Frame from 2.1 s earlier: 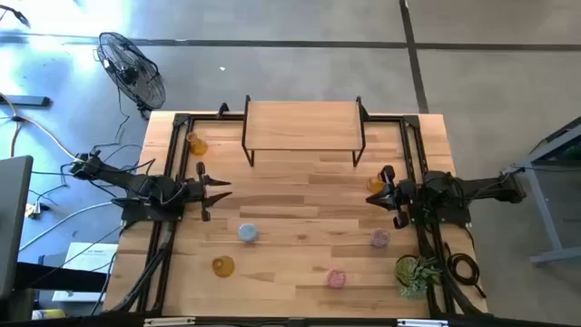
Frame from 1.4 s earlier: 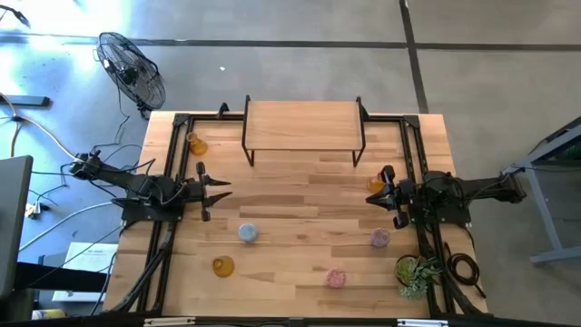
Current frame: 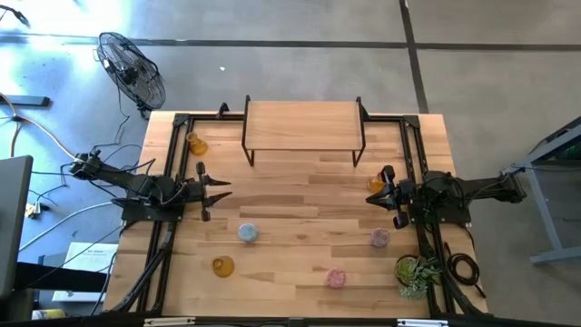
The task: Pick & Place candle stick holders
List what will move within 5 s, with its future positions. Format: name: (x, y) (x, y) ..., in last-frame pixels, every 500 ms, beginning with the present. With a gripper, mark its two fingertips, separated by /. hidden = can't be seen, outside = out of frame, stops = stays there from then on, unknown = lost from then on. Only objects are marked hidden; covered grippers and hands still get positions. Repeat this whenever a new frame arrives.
robot's left gripper: (232, 185)/(232, 193) (232, 188)/(232, 196) (232, 187)/(232, 195) (232, 203)/(230, 211) (232, 194)/(230, 209) (230, 183)/(228, 207) (229, 184)/(227, 208) (212, 152)/(217, 177) (188, 123)/(199, 148) (183, 120)/(199, 142) (156, 100)/(178, 117)

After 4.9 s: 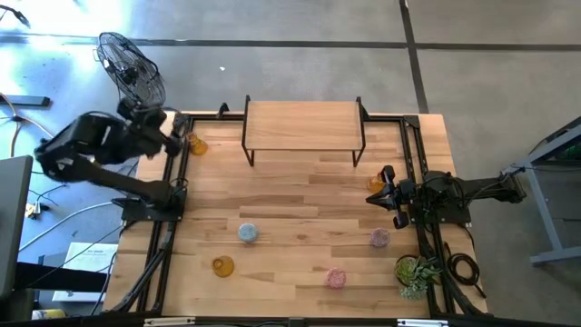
robot's left gripper: (162, 103)/(184, 121) (153, 104)/(175, 119) (160, 104)/(180, 118) (184, 123)/(203, 133) (187, 132)/(205, 140) (190, 138)/(208, 147) (194, 136)/(211, 147) (192, 135)/(208, 147) (195, 140)/(210, 150) (201, 143)/(206, 146) (202, 145)/(203, 146)

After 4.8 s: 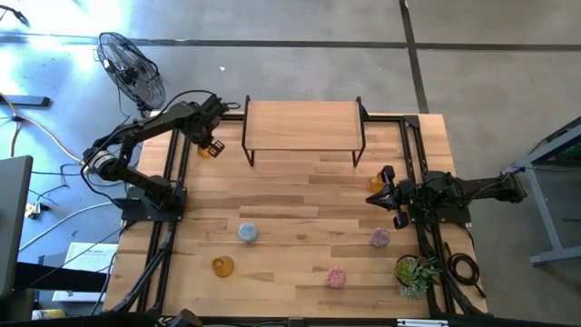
amber glass candlestick holder: (203, 147) (201, 148) (214, 132) (228, 115) (252, 123) (261, 124) (262, 124) (264, 125) (263, 123) (263, 121) (265, 119)
robot's left gripper: (203, 146)/(204, 147) (198, 143)/(199, 144) (193, 128)/(194, 129) (219, 110)/(221, 112) (248, 119)/(249, 120) (256, 116)/(257, 118) (257, 116)/(258, 118) (258, 118)/(260, 121) (257, 115)/(258, 118) (258, 111)/(259, 114) (257, 109)/(258, 112)

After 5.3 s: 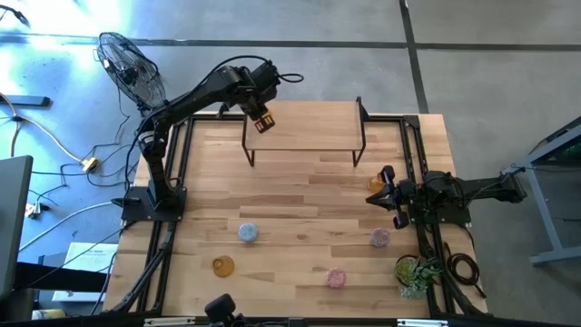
robot's left gripper: (258, 108)/(260, 111) (260, 111)/(262, 114) (259, 112)/(260, 115) (259, 112)/(260, 115) (258, 112)/(261, 116) (255, 109)/(263, 121) (258, 108)/(267, 122) (257, 104)/(266, 119) (250, 98)/(259, 115) (247, 115)/(253, 134) (221, 133)/(224, 154)

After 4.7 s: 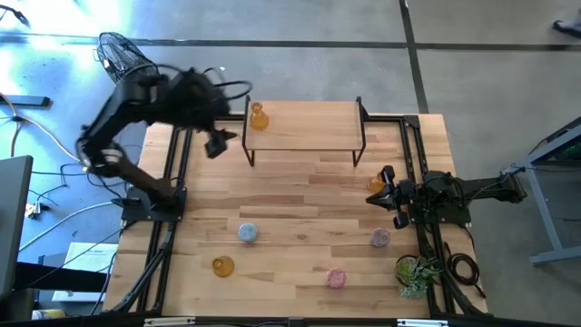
robot's left gripper: (228, 114)/(235, 134) (221, 142)/(223, 162) (223, 158)/(226, 175) (226, 167)/(227, 173) (223, 179)/(223, 179) (231, 182)/(231, 182) stops
robot's right gripper: (366, 201)/(366, 200) (366, 201)/(366, 200) (366, 201)/(366, 200) (366, 201)/(366, 200) (366, 201)/(366, 200) (366, 201)/(366, 200) (366, 201)/(366, 200) (367, 199)/(367, 198) (371, 189)/(371, 188) (372, 189)/(371, 187) (368, 183)/(368, 171)

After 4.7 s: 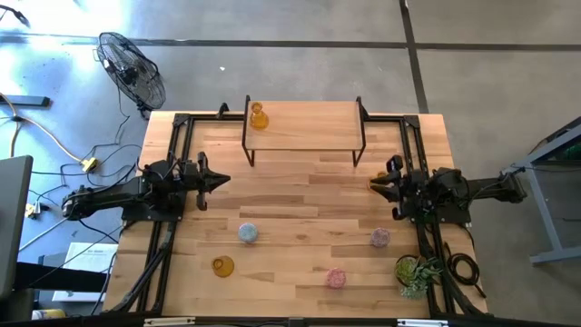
robot's right gripper: (370, 186)/(370, 181) (368, 177)/(370, 163) (377, 174)/(379, 157) (379, 169)/(381, 150) (364, 151)/(375, 135) (362, 174)/(376, 162) (373, 203)/(389, 195) (374, 232)/(389, 225) (372, 240)/(386, 233) stops

